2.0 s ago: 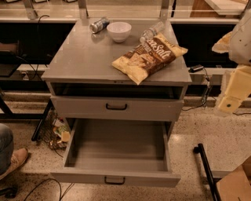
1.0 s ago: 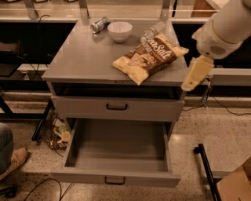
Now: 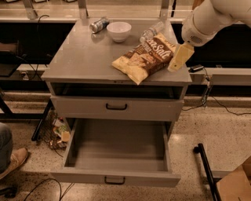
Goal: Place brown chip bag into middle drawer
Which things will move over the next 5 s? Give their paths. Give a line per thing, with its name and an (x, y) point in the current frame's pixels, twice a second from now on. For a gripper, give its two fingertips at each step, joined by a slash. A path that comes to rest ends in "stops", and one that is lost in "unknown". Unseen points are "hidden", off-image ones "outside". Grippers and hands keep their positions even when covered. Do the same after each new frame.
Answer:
brown chip bag: (149, 58) (149, 58) (149, 58) (150, 57) (151, 55) (153, 53) (156, 46) (155, 50) (150, 58) (143, 69) (137, 79)
robot gripper with yellow fingers: (171, 70)/(183, 24) (167, 71)/(176, 28) (164, 72)/(170, 32) (163, 69)/(166, 36) (166, 59)/(167, 37) (168, 49)/(169, 38) (175, 38)/(175, 31) (174, 42)/(174, 35) (169, 49)/(170, 42) (163, 59)/(164, 52) (156, 68)/(157, 61)

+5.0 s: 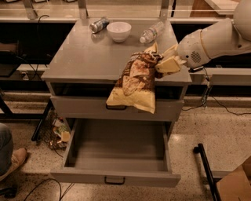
brown chip bag: (137, 79) (127, 98) (118, 116) (105, 139) (105, 147) (108, 149) (112, 154) (115, 151) (115, 151) (120, 152) (122, 154)
robot gripper with yellow fingers: (156, 68)/(157, 61) (148, 87)/(149, 80) (140, 105)/(142, 99) (126, 128)/(128, 122) (125, 137)/(126, 130) (126, 141)/(128, 136) (127, 150)/(129, 145) (128, 149)/(129, 145) (127, 150)/(129, 145) (123, 151)/(129, 142) (119, 153)/(128, 142)

